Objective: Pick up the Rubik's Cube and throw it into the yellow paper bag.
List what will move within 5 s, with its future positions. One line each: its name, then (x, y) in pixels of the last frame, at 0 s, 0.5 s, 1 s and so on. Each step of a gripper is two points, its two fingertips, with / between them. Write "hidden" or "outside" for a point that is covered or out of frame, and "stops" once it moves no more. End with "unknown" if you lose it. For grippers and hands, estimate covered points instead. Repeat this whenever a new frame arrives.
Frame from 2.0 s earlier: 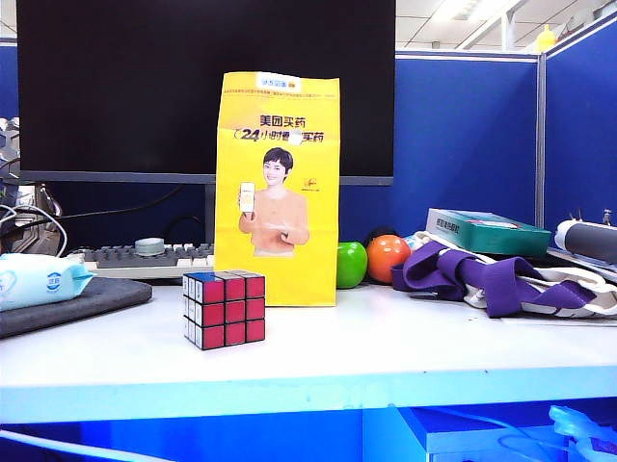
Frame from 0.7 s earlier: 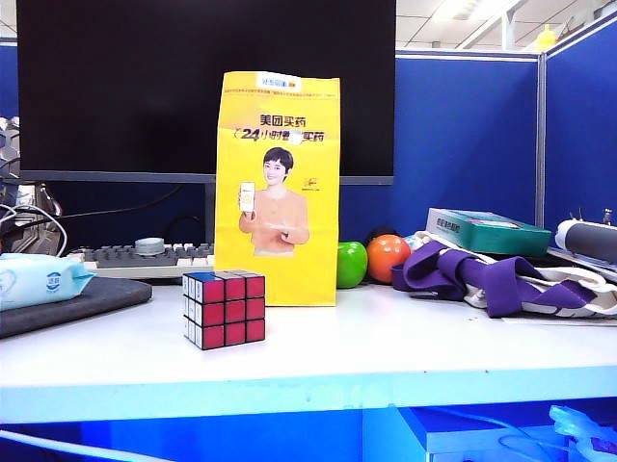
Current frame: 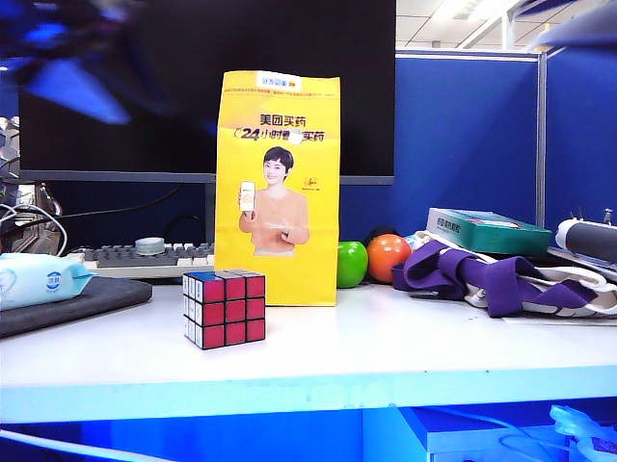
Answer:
robot's left gripper: (122, 116)/(168, 110) (164, 142)/(200, 137) (161, 168)/(193, 156) (208, 211)/(243, 207) (202, 235)/(239, 227) (203, 255)/(241, 248) (210, 267)/(246, 268) (212, 272)/(248, 268) (200, 259)/(233, 264) (198, 269)/(232, 273) (202, 273)/(240, 267)
robot's right gripper: (517, 13)/(533, 43) (466, 14)/(478, 81) (458, 2)/(466, 74) (457, 3)/(465, 74) (457, 1)/(465, 72) (458, 2)/(465, 73) (457, 3)/(465, 72) (454, 25)/(462, 93) (455, 21)/(461, 90) stops

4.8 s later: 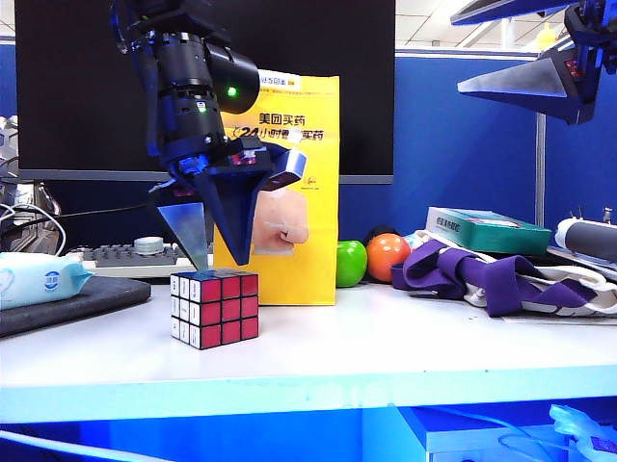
robot's left gripper: (208, 271)/(244, 265) (197, 275)/(235, 268) (197, 275)/(235, 267) (229, 154)/(271, 138) outside outside outside outside outside outside outside
robot's right gripper: (454, 18)/(460, 87) (454, 18)/(460, 87) (454, 18)/(460, 87) (453, 10)/(459, 78) outside outside outside outside outside outside outside

